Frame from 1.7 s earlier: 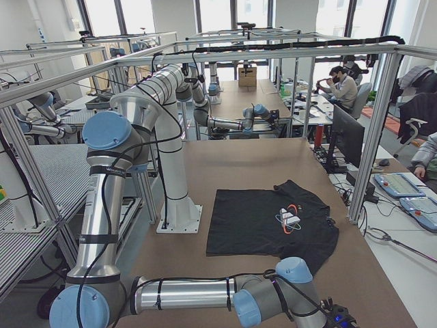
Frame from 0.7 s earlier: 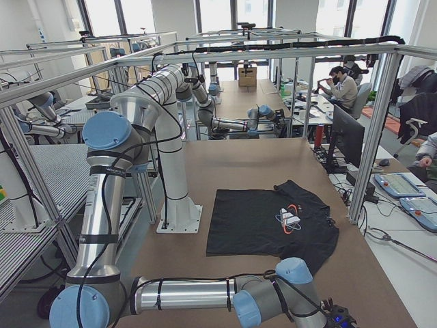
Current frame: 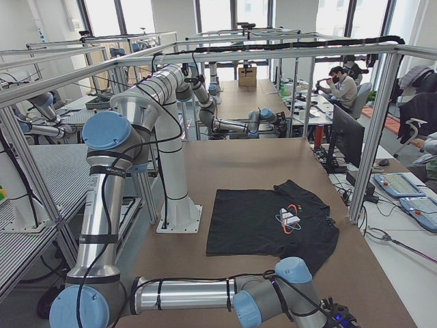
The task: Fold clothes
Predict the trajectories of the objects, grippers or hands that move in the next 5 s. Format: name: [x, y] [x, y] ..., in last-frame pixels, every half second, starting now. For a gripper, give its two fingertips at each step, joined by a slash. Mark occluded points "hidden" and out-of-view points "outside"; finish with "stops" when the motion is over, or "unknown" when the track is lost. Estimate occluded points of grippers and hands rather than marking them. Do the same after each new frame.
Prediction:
left gripper: [283, 135]/[285, 135] [283, 136]/[286, 135] [284, 137]/[286, 136] [284, 141]/[287, 140] [287, 148]/[289, 147] [290, 157]/[292, 156] [293, 165]/[296, 164] [295, 172]/[298, 170] stops
right gripper: outside outside outside outside [337, 327]/[343, 324] [333, 317]/[340, 313] [324, 295]/[330, 292] [312, 273]/[318, 271] [311, 274]/[317, 272] [311, 277]/[316, 274] [309, 279]/[315, 276]

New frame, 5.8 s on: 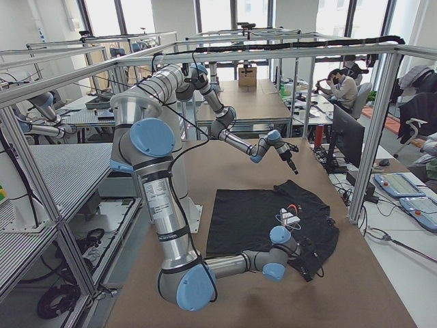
right gripper: [307, 282]/[312, 279] [308, 283]/[312, 281] [308, 271]/[312, 270] [309, 259]/[311, 258] [309, 248]/[311, 247] [305, 225]/[307, 224] [301, 218]/[302, 218] [300, 222]/[302, 221] [301, 226]/[304, 224] [302, 230]/[305, 228] [302, 231]/[305, 229]

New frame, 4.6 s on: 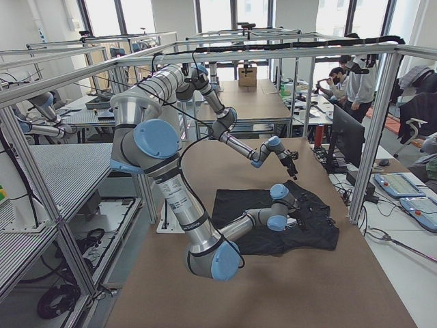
left gripper: [294, 180]/[297, 179] [291, 180]/[294, 179] [288, 180]/[292, 179] [286, 181]/[291, 180] [286, 182]/[290, 180] [288, 181]/[291, 180] [289, 180]/[291, 180] [292, 181]/[294, 181] [295, 183]/[297, 182] [297, 186]/[299, 185] [297, 191]/[299, 191]

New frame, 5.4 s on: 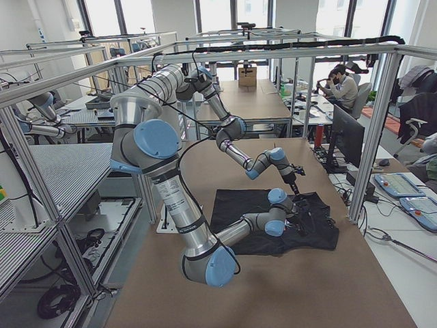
left gripper: [298, 196]/[299, 195] [301, 198]/[302, 198] [292, 190]/[294, 189] [283, 182]/[286, 181] [271, 179]/[275, 178] [258, 178]/[263, 177] [253, 179]/[259, 178] [251, 179]/[257, 178] stops
right gripper: [301, 236]/[306, 234] [301, 236]/[305, 234] [293, 234]/[298, 232] [286, 232]/[290, 230] [271, 233]/[276, 231] [254, 234]/[259, 233] [236, 242]/[241, 241] [219, 251]/[225, 250] [215, 252]/[220, 251] [210, 254]/[215, 252] [210, 254]/[214, 253]

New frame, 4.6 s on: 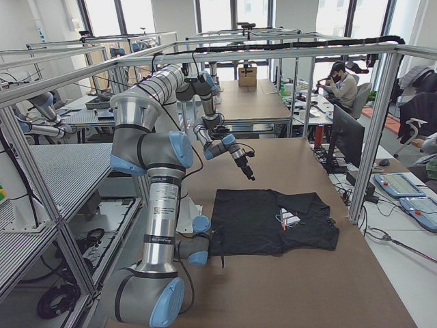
left gripper: [250, 180]/[255, 180] [250, 180]/[255, 180] [250, 180]/[255, 180] [250, 180]/[255, 180] [250, 180]/[255, 179] [249, 179]/[254, 178] [242, 182]/[245, 181] [234, 184]/[237, 183] [228, 186]/[230, 185] [226, 189]/[228, 187] [225, 191]/[227, 189]
right gripper: [209, 254]/[214, 253] [210, 254]/[214, 253] [211, 254]/[214, 253] [212, 254]/[214, 253] [213, 251]/[214, 250] [214, 247]/[215, 247] [215, 245]/[217, 244] [217, 243]/[218, 242] stops

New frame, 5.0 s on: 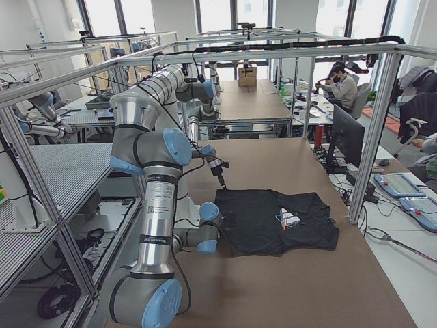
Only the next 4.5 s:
black printed T-shirt: [273, 222] [273, 222] [273, 222] [273, 222] [274, 221] [271, 219] [259, 212] [258, 212] [258, 214] [259, 216]
left gripper: [225, 191]/[227, 189] [222, 191]/[225, 189] [220, 190]/[223, 189] [220, 189]/[222, 188] [220, 187]/[222, 186] [219, 181]/[220, 181] [215, 164]/[216, 164] [221, 162]/[222, 162] [228, 162]/[230, 162] [234, 163]/[236, 163]
right gripper: [218, 241]/[220, 240] [218, 240]/[220, 239] [219, 240]/[220, 239] [219, 238]/[220, 238] [219, 237]/[220, 236] [218, 232]/[220, 232] [216, 219]/[217, 219] [220, 222]/[221, 221] [226, 227]/[227, 226] [230, 231]/[231, 230]

